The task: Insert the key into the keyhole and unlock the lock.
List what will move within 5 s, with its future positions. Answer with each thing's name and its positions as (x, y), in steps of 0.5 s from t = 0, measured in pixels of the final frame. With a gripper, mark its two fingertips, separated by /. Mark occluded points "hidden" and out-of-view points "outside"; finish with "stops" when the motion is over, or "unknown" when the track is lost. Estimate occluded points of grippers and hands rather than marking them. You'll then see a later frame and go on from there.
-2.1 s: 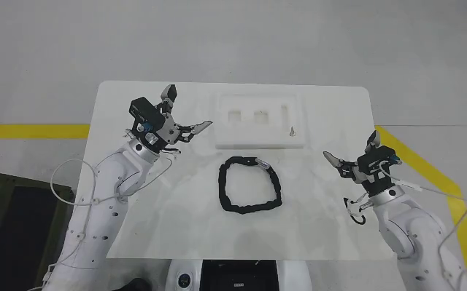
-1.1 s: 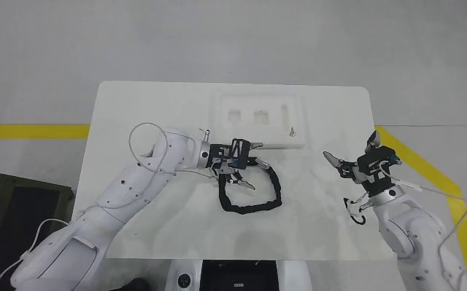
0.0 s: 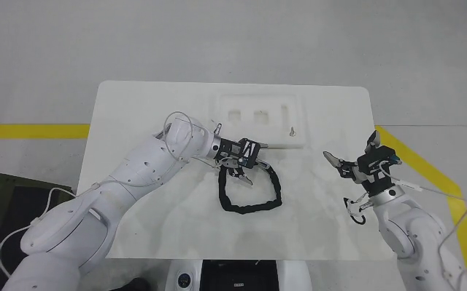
black chain lock: (250, 185) (250, 185) (250, 185) (250, 185) (250, 185) (250, 184) (250, 181) (246, 175) (237, 172) (234, 171) (233, 170)
left gripper: (268, 145)/(252, 185) (271, 150)/(253, 188) (273, 154)/(256, 187) (271, 157)/(259, 180) (268, 159)/(261, 172) (267, 158)/(264, 165) (269, 150)/(267, 155) (257, 140)/(256, 146) (237, 137)/(238, 144) (232, 136)/(233, 143) (230, 136)/(231, 143)
right gripper: (323, 152)/(377, 130) (323, 152)/(377, 130) (323, 152)/(377, 130) (323, 152)/(377, 130) (323, 152)/(377, 130) (323, 152)/(377, 130) (323, 152)/(377, 130) (323, 152)/(377, 130) (321, 153)/(373, 130) (308, 155)/(357, 131) (289, 155)/(334, 132)

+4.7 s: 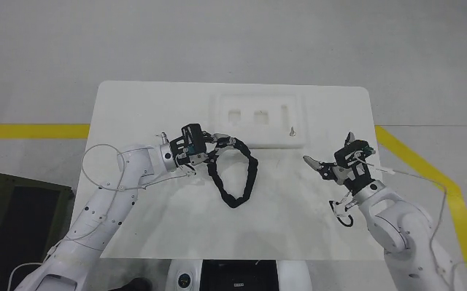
small metal key: (293, 132) (293, 132) (293, 132) (293, 132) (293, 132) (293, 131) (295, 129) (297, 126) (300, 126) (302, 128) (305, 130)
right gripper: (303, 156)/(350, 132) (280, 154)/(323, 132) (277, 148)/(316, 128) (271, 145)/(307, 125) (280, 136)/(300, 126) (286, 129)/(297, 125) (291, 126)/(299, 123) (295, 124)/(300, 121) (299, 123)/(303, 121) (303, 126)/(307, 123) (306, 129)/(311, 125)

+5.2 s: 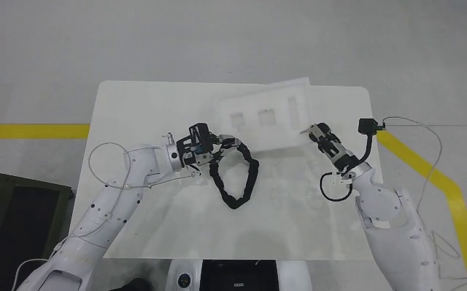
small metal key: (306, 131) (303, 128) (300, 126) (293, 124) (269, 141) (259, 141) stops
left gripper: (233, 136)/(235, 144) (236, 136)/(237, 143) (238, 136)/(239, 143) (240, 132)/(242, 140) (242, 136)/(244, 143) (247, 137)/(248, 144) stops
right gripper: (308, 130)/(312, 126) (304, 126)/(308, 122) (298, 124)/(301, 120) (294, 121)/(298, 118) (271, 138)/(276, 135) (261, 139)/(265, 135) (258, 138)/(262, 135) stops

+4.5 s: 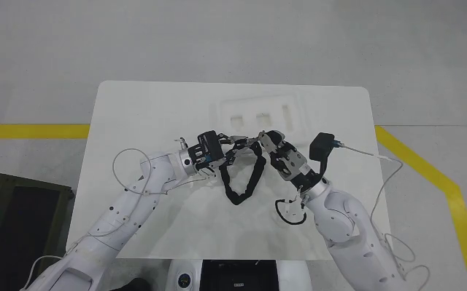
black chain lock: (242, 170) (242, 170) (242, 170) (242, 170) (242, 170) (242, 170) (244, 175) (245, 180) (246, 185) stops
small metal key: (258, 138) (257, 139) (257, 139) (257, 139) (257, 139) (257, 139) (258, 143) (258, 146) stops
left gripper: (247, 137)/(249, 144) (247, 137)/(249, 144) (247, 137)/(249, 144) (247, 137)/(249, 144) (247, 137)/(249, 144) (248, 137)/(250, 144) (250, 143)/(252, 151) (251, 145)/(254, 155) (253, 148)/(256, 159) stops
right gripper: (259, 135)/(263, 132) (258, 137)/(262, 133) (256, 139)/(263, 133) (250, 144)/(272, 129) (253, 143)/(280, 124) (261, 132)/(265, 128) (266, 130)/(270, 125) (263, 136)/(265, 130) (259, 143)/(261, 135) (257, 144)/(259, 136) (260, 139)/(262, 132)

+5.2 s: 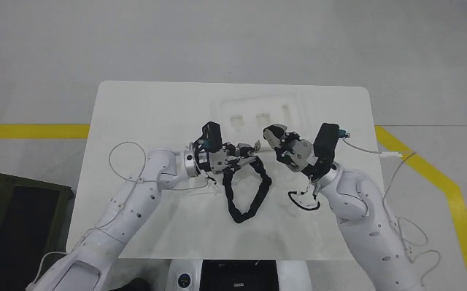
small metal key: (256, 147) (258, 149) (256, 150) (255, 153) (254, 155) (252, 158) (250, 160) (247, 159) (245, 158) (244, 157) (242, 155)
left gripper: (252, 147)/(255, 158) (255, 146)/(256, 156) (252, 148)/(253, 159) (251, 151)/(252, 162) (250, 153)/(250, 165) (249, 154)/(249, 167) (248, 154)/(247, 167) (249, 154)/(248, 165) (248, 154)/(246, 165) (247, 154)/(246, 163) (244, 152)/(244, 161)
right gripper: (263, 134)/(266, 129) (260, 142)/(277, 126) (261, 165)/(275, 126) (259, 164)/(267, 135) (256, 164)/(259, 145) (251, 162)/(250, 154) (251, 162)/(252, 157) (249, 162)/(250, 158) (245, 160)/(247, 156) (244, 159)/(247, 155) (239, 162)/(249, 148)

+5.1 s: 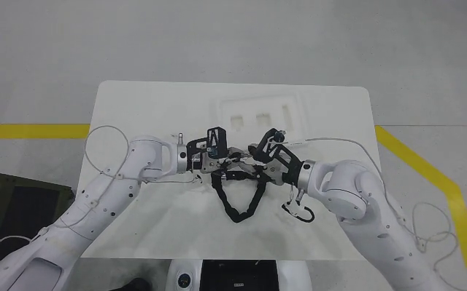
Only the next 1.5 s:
black chain lock: (238, 187) (236, 186) (228, 184) (220, 183)
small metal key: (241, 154) (232, 146) (202, 142) (172, 138)
left gripper: (244, 152)/(243, 161) (242, 145)/(238, 154) (208, 140)/(210, 150) (175, 136)/(182, 145)
right gripper: (238, 163)/(250, 147) (241, 159)/(277, 120) (264, 151)/(306, 119) (287, 142)/(336, 118)

